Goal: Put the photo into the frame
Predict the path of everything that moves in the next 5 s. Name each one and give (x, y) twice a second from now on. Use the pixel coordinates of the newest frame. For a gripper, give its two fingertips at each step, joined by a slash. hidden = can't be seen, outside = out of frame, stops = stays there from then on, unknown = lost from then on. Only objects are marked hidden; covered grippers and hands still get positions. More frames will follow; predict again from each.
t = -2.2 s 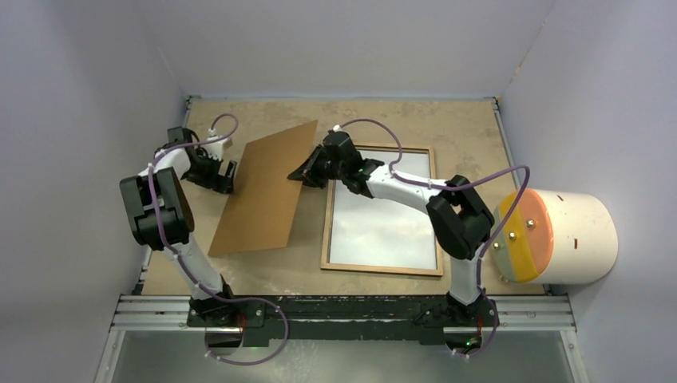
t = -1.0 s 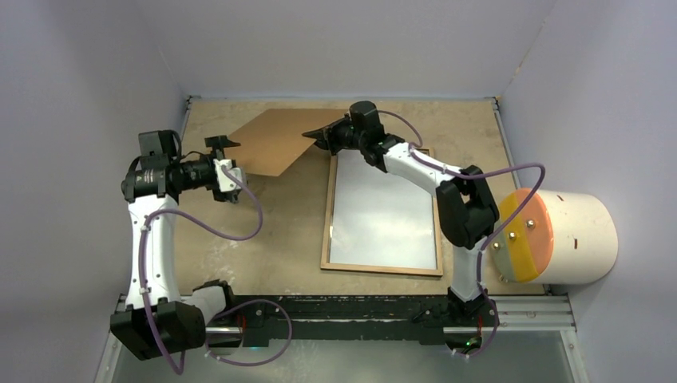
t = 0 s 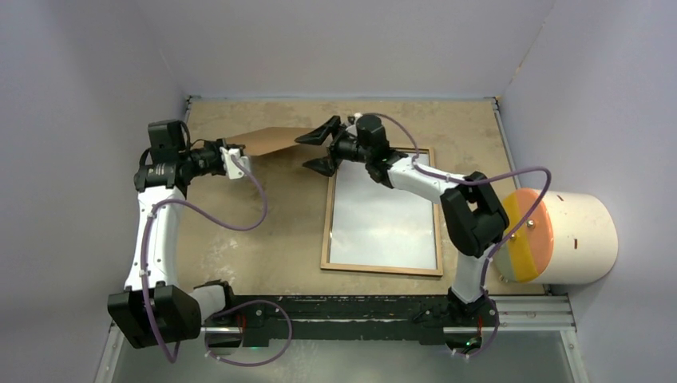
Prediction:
brown backing board: (275, 141) (277, 145) (270, 152) (266, 153) (261, 135) (281, 115) (331, 133) (364, 162) (377, 178) (388, 193) (386, 193)
robot's left gripper: (243, 145)/(244, 147) (241, 145)/(241, 147) (243, 153)/(243, 156) (243, 155)/(243, 157) (234, 110)/(244, 143) (183, 67)/(218, 90) (189, 114)/(221, 133) (202, 131)/(230, 150) (212, 139)/(237, 158) (212, 143)/(238, 162) (210, 145)/(236, 164)
robot's right gripper: (298, 140)/(305, 162) (321, 165)/(332, 138) (307, 181)/(312, 148) (288, 166)/(291, 143) (287, 144)/(287, 144) (304, 97)/(304, 97) (344, 107)/(344, 107) (407, 141)/(407, 141) (413, 161)/(413, 161) stops

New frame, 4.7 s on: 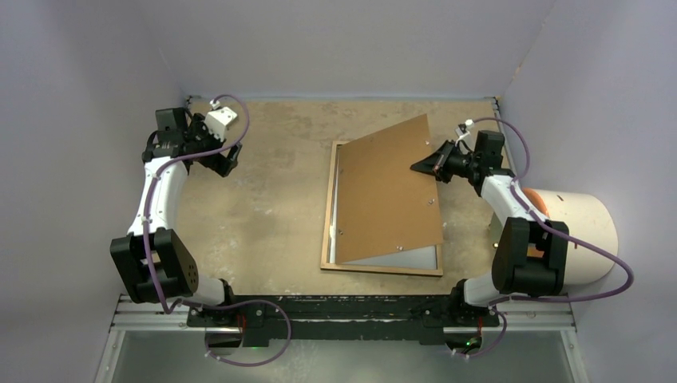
brown backing board: (387, 193) (385, 193) (384, 194) (382, 195) (377, 196) (353, 194) (340, 195) stops
wooden picture frame: (382, 210) (382, 210) (382, 210) (382, 210) (378, 206) (355, 202) (341, 200) stops
robot's left gripper: (210, 144)/(236, 163) (210, 145)/(236, 164) (210, 148)/(236, 166) (210, 150)/(236, 168) (211, 152)/(236, 170) (214, 169)/(240, 183) (212, 174)/(237, 189) (212, 174)/(237, 189) (210, 173)/(236, 187) (209, 173)/(235, 187) (230, 165)/(252, 173)
robot's right gripper: (412, 166)/(412, 166) (411, 167)/(411, 167) (411, 169)/(411, 169) (410, 172)/(410, 172) (406, 174)/(406, 174) (381, 171)/(381, 172) (357, 166)/(370, 177) (356, 165)/(377, 178) (358, 167)/(382, 178) (363, 161)/(390, 170) (346, 142)/(370, 150)

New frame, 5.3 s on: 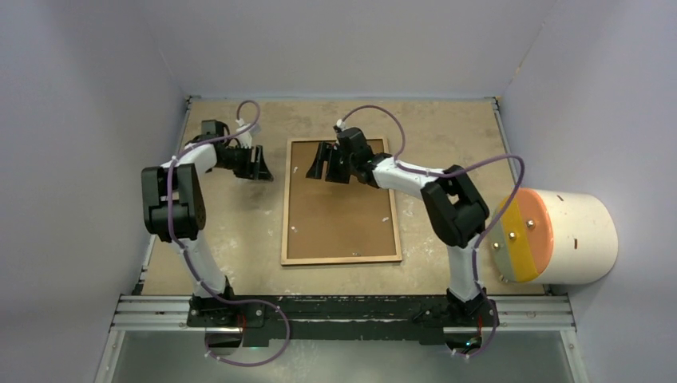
robot's left gripper: (262, 176)/(273, 177) (279, 181)/(284, 181) stops
robot's right gripper: (309, 174)/(326, 177) (295, 162)/(306, 166) (295, 168)/(303, 170) (290, 168)/(297, 171) (290, 168)/(296, 170) (288, 167)/(294, 169) (295, 160)/(301, 162) (292, 164)/(297, 166) (288, 167)/(293, 168) stops

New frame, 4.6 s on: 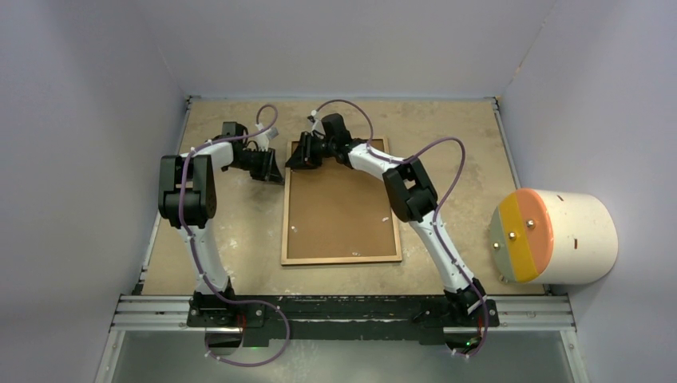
robot's left gripper: (281, 181)/(284, 182) (278, 182)/(281, 182) (274, 197)/(281, 197) (277, 205)/(282, 205) stops
robot's right gripper: (286, 167)/(290, 168) (284, 160)/(295, 163) (300, 188)/(310, 189) (289, 215)/(296, 215) (289, 224)/(296, 223) (290, 227)/(296, 226) (288, 230)/(294, 230) stops

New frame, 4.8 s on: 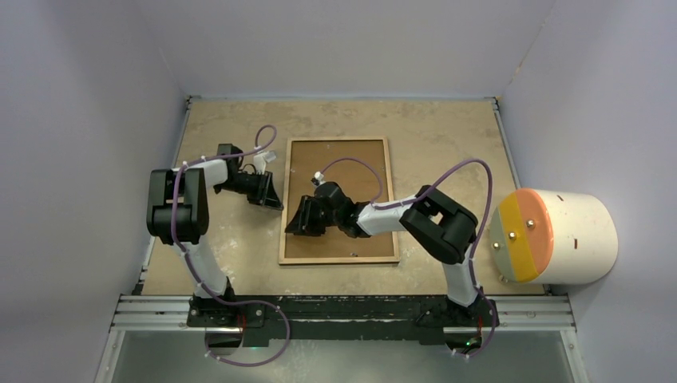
robot's right gripper: (286, 231)/(294, 233) (282, 229)/(289, 231) (281, 227)/(288, 229) (287, 211)/(298, 215) (362, 159)/(380, 170) (300, 212)/(315, 214) (287, 225)/(298, 227) (282, 227)/(291, 229) (282, 227)/(290, 229) (282, 225)/(289, 228) (282, 219)/(290, 225)

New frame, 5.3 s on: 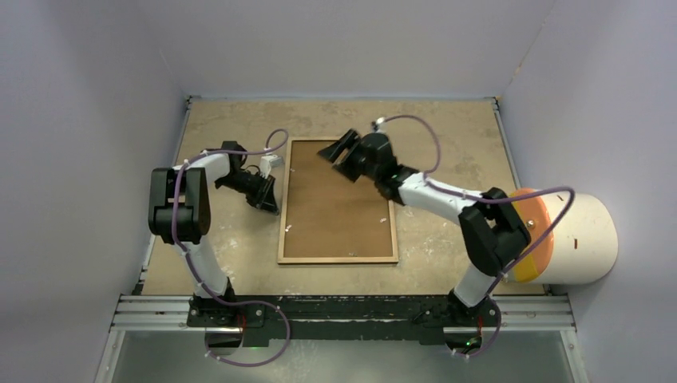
brown backing board: (337, 200) (337, 200) (338, 199) (329, 202) (329, 202) (329, 204) (342, 219) stops
wooden picture frame: (337, 200) (337, 200) (338, 199) (329, 202) (329, 202) (329, 204) (342, 219) stops
robot's left gripper: (278, 211)/(279, 212) (278, 223)/(279, 225) (296, 233)/(298, 238) (289, 215)/(295, 233) (240, 156)/(253, 163) (250, 171)/(257, 175) (258, 207)/(262, 214) (253, 195)/(260, 202) (268, 205)/(271, 208) (267, 229)/(268, 231) (268, 214)/(270, 215)
robot's right gripper: (320, 153)/(333, 166) (378, 155)/(396, 169) (339, 131)/(358, 141) (334, 128)/(357, 137) (374, 184)/(398, 197) (370, 201)/(390, 217) (377, 185)/(398, 199) (418, 189)/(441, 207) (398, 190)/(418, 207) (398, 163)/(419, 178) (325, 182)/(342, 191)

